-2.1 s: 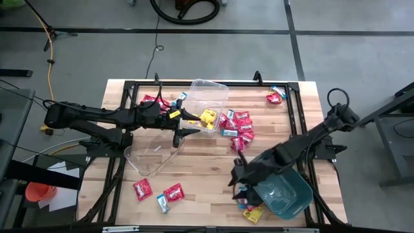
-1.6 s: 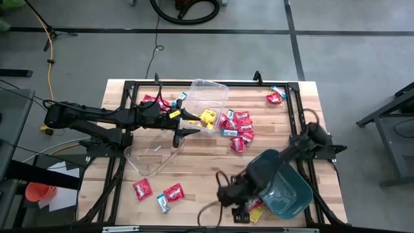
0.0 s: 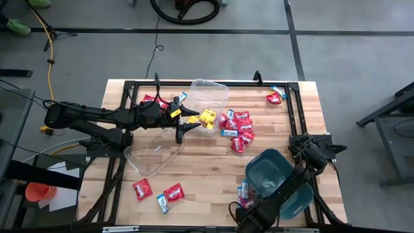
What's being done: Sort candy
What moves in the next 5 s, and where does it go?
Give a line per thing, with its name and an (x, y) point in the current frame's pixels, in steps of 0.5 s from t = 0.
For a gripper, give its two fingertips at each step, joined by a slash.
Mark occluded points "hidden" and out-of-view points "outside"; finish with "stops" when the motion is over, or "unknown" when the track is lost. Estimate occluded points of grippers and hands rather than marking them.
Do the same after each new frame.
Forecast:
yellow candy packet: hidden hidden (231, 210) (217, 174) (215, 131) (210, 115) (207, 110) (208, 115) stops
robot's left gripper: (200, 114)/(201, 124) (200, 114)/(201, 124) (199, 115)/(200, 125) (191, 121)/(192, 130) (190, 122)/(190, 132) (191, 121)/(191, 131) (191, 121)/(191, 131) (191, 121)/(191, 131) (190, 113)/(191, 123) (187, 103)/(189, 113) (184, 95)/(188, 105)
robot's right gripper: (254, 220)/(254, 217) (251, 224)/(251, 223) (238, 218)/(238, 218) (226, 179)/(226, 179) (217, 137)/(217, 137) (210, 113)/(210, 113) (205, 111)/(207, 107) (213, 117)/(217, 107) (231, 110)/(235, 99) (235, 100)/(239, 90) (261, 87)/(270, 82)

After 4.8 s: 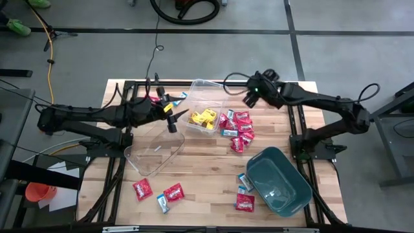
red candy packet: hidden (274, 98) hidden hidden hidden hidden (255, 101) stops
robot's left gripper: (186, 98)/(189, 108) (187, 101)/(189, 111) (192, 107)/(194, 116) (196, 110)/(197, 119) (195, 107)/(197, 116) (195, 107)/(197, 116) (194, 109)/(196, 117) (193, 108)/(195, 117) (193, 108)/(195, 117) (192, 109)/(194, 118) (190, 111)/(192, 119)
robot's right gripper: (250, 88)/(258, 80) (267, 93)/(276, 89) (263, 97)/(273, 95) (268, 92)/(277, 93) (271, 91)/(279, 93) (259, 100)/(266, 99) (266, 97)/(274, 97) (274, 95)/(281, 96) (272, 98)/(279, 99) (268, 102)/(273, 102) (277, 100)/(282, 102)

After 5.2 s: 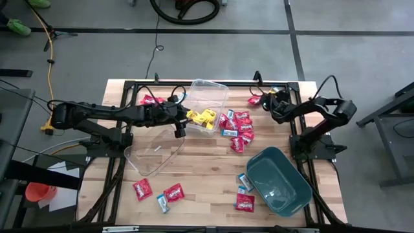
yellow candy packet: (272, 96) hidden hidden hidden (272, 97) (268, 101) (264, 106) stops
teal plastic container: (279, 182) (279, 182) (279, 178) (279, 178) (279, 179) (276, 184) (267, 191) (261, 194) stops
blue and white candy bar: (278, 91) (278, 91) hidden hidden (278, 92) (274, 95) (268, 99) (266, 100) (266, 100) hidden hidden
red candy packet: (255, 100) (255, 100) (256, 100) (256, 100) (256, 100) (252, 103) (246, 105) (245, 105) (245, 105) hidden hidden
red candy packet: (245, 203) (245, 203) (245, 203) (245, 203) (245, 203) (245, 203) (239, 208) (236, 212) stops
blue and white candy bar: (246, 182) (246, 182) (246, 182) (246, 182) (246, 182) (244, 183) (234, 188) (229, 191) stops
blue and white candy bar: (241, 195) (241, 195) (241, 195) (241, 195) (241, 195) (239, 196) (231, 201) (227, 203) stops
robot's right gripper: (273, 96)/(278, 98) (272, 93)/(277, 94) (270, 84)/(274, 85) (270, 91)/(274, 91) (265, 93)/(269, 93) (257, 102)/(261, 102) (251, 110)/(255, 109) (254, 105)/(257, 103) (255, 103)/(259, 102) (253, 110)/(256, 108) (255, 109)/(258, 107)

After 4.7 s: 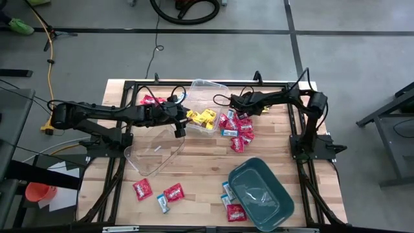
yellow candy packet: (263, 108) (263, 108) (265, 107) (265, 106) hidden hidden (214, 103) (204, 111) (207, 107) stops
robot's left gripper: (190, 111)/(192, 119) (190, 111)/(192, 119) (189, 111)/(191, 120) (188, 109)/(190, 118) (187, 108)/(190, 116) (188, 99)/(192, 108) (191, 126)/(190, 136) (183, 132)/(181, 143) (185, 130)/(184, 141) stops
robot's right gripper: (253, 109)/(257, 107) (256, 109)/(259, 107) (259, 106)/(259, 106) (262, 106)/(262, 106) (265, 96)/(265, 96) (237, 91)/(237, 91) (219, 102)/(219, 102) (217, 105)/(217, 105) (217, 116)/(218, 115) (228, 162)/(228, 156) (245, 180)/(247, 175)

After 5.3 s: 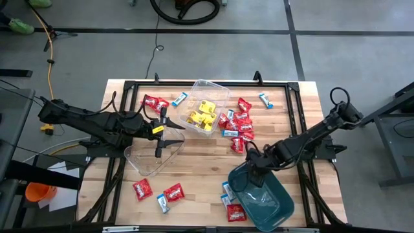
teal plastic container: (261, 194) (267, 184) stops
blue and white candy bar: (266, 100) (266, 100) (266, 100) (266, 100) (266, 100) (266, 100) (266, 100) (266, 100) hidden hidden (204, 129)
robot's left gripper: (185, 130)/(184, 140) (185, 130)/(184, 141) (184, 123)/(184, 133) (171, 111)/(174, 121) (171, 111)/(174, 121) (171, 111)/(174, 121) (171, 112)/(175, 121) (171, 112)/(175, 121) (171, 112)/(174, 122) (171, 112)/(174, 122) (177, 122)/(179, 132)
robot's right gripper: (255, 169)/(255, 169) (278, 158)/(278, 158) (265, 151)/(265, 151) (261, 129)/(261, 129) (266, 116)/(271, 111) (263, 99)/(271, 96) (261, 102)/(268, 99) (262, 104)/(268, 101) (265, 105)/(267, 105) (244, 116)/(244, 116) (204, 136)/(204, 136)

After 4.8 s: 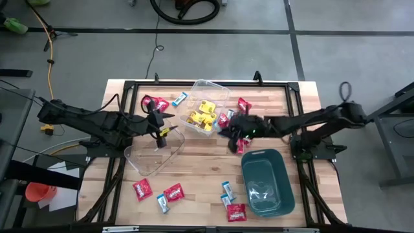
blue and white candy bar: (217, 127) (186, 133) (168, 138) (170, 143) (173, 144) stops
clear plastic container: (155, 149) (155, 149) (155, 149) (155, 149) (163, 148) stops
robot's left gripper: (175, 116)/(178, 126) (175, 122)/(177, 132) (169, 123)/(172, 134) (168, 122)/(171, 132) (166, 119)/(170, 128) (165, 108)/(171, 115) (162, 80)/(169, 84) (168, 91)/(174, 94) (173, 100)/(179, 103) (173, 101)/(179, 105) (169, 102)/(170, 102)
robot's right gripper: (218, 132)/(218, 131) (186, 139)/(186, 139) (163, 140)/(164, 138) (170, 141)/(170, 132) (182, 139)/(182, 130) (207, 127)/(210, 117) (219, 122)/(223, 113) (219, 124)/(223, 115) stops

